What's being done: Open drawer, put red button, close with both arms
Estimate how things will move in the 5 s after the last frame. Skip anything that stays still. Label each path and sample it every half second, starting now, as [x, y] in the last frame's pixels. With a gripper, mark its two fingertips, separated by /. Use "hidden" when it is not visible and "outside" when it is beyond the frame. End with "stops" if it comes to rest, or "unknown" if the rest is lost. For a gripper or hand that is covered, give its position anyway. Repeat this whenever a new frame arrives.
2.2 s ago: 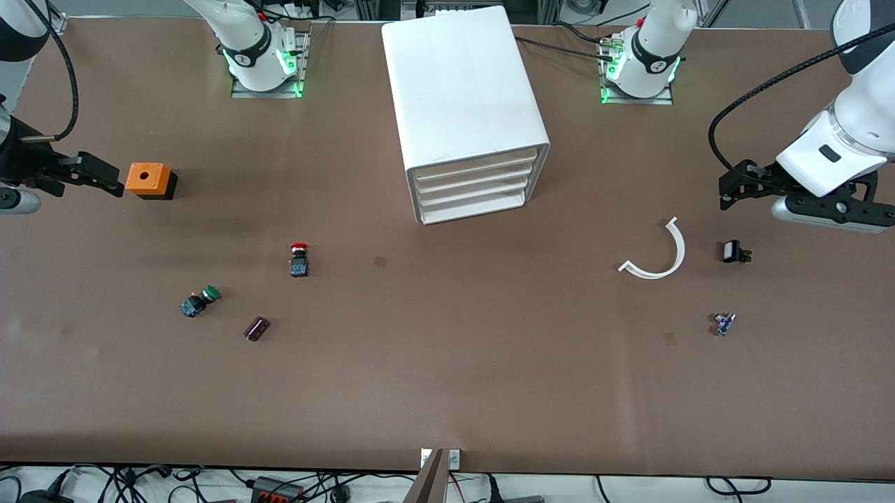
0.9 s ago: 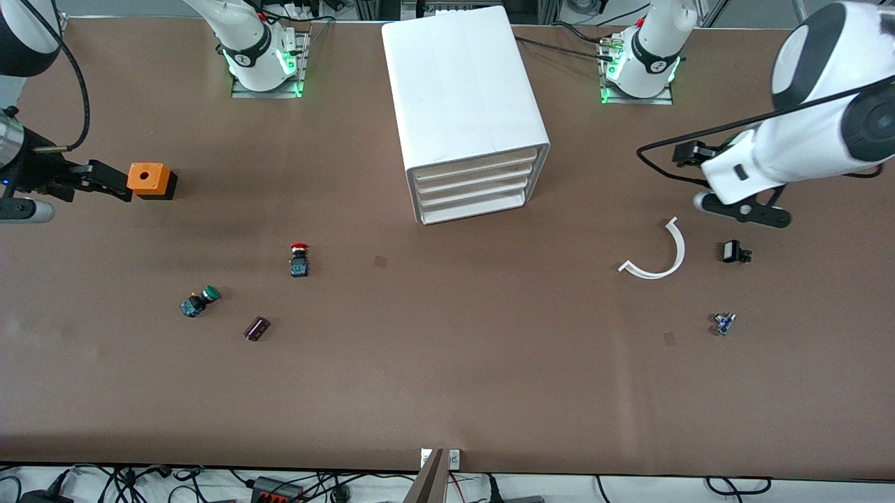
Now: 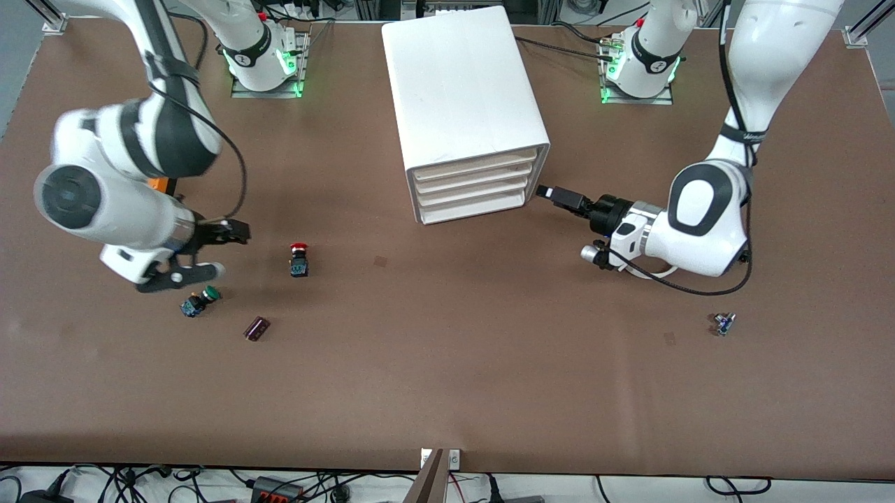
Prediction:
white cabinet drawer: [466, 117] [466, 117] [466, 117] [466, 118] [470, 142] [477, 183] [478, 188] [480, 194] stops
robot's left gripper: [537, 190]/[554, 200] [513, 190]/[521, 204] [507, 177]/[511, 192] [493, 170]/[495, 179] [498, 189]/[499, 193] [505, 230]/[506, 233] [525, 256]/[535, 267] [570, 264]/[595, 277] [622, 260]/[659, 269] [637, 287]/[679, 295] [634, 291]/[675, 299]
robot's right gripper: [193, 247]/[238, 239] [269, 270]/[307, 259] [268, 266]/[305, 256] [275, 266]/[310, 258] [284, 262]/[306, 257] [282, 275]/[299, 271] [325, 285]/[344, 278] [401, 245]/[419, 235] [450, 226]/[467, 218] [460, 222]/[476, 215] [460, 224]/[476, 216]

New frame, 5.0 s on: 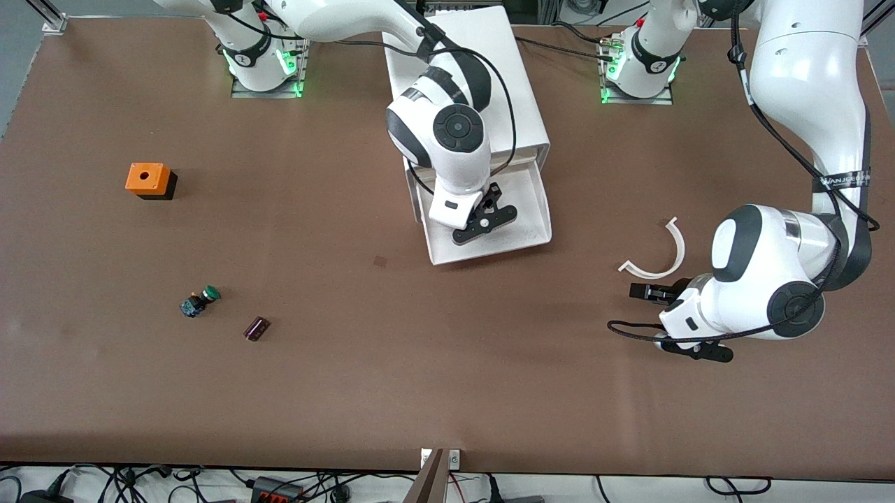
red push button: hidden hidden [474, 219] [473, 214] [470, 206] [467, 185] hidden hidden hidden hidden hidden
white cabinet drawer: [481, 198] [481, 198] [481, 198] [480, 193] [477, 183] [472, 157] [469, 139] [467, 128] [466, 117] stops
robot's left gripper: [634, 292]/[675, 299] [631, 292]/[672, 298] [580, 289]/[622, 290] [497, 289]/[537, 289] [475, 255]/[512, 256] [468, 222]/[505, 222] [470, 204]/[507, 203] [469, 193]/[506, 193] [468, 188]/[504, 188] [475, 199]/[512, 199] [582, 272]/[627, 272]
robot's right gripper: [460, 224]/[476, 216] [458, 225]/[493, 210] [366, 258]/[414, 249] [192, 280]/[244, 273] [145, 282]/[196, 280] [98, 269]/[152, 270] [42, 227]/[97, 229] [57, 213]/[113, 214] [71, 184]/[125, 185] stops

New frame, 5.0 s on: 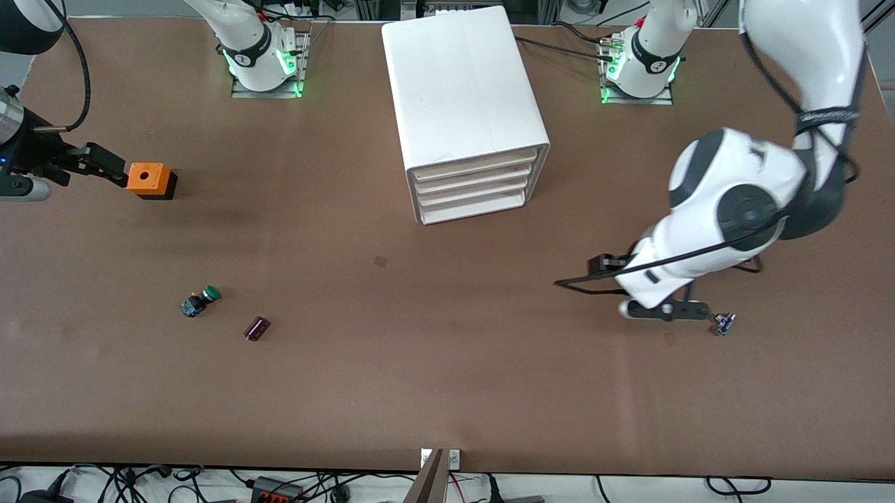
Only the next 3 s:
robot's left gripper: [593, 273]/[639, 274] [699, 247]/[753, 256] [731, 187]/[789, 194] [748, 178]/[807, 182] [749, 171]/[808, 175] [734, 170]/[793, 176] [733, 170]/[792, 176]

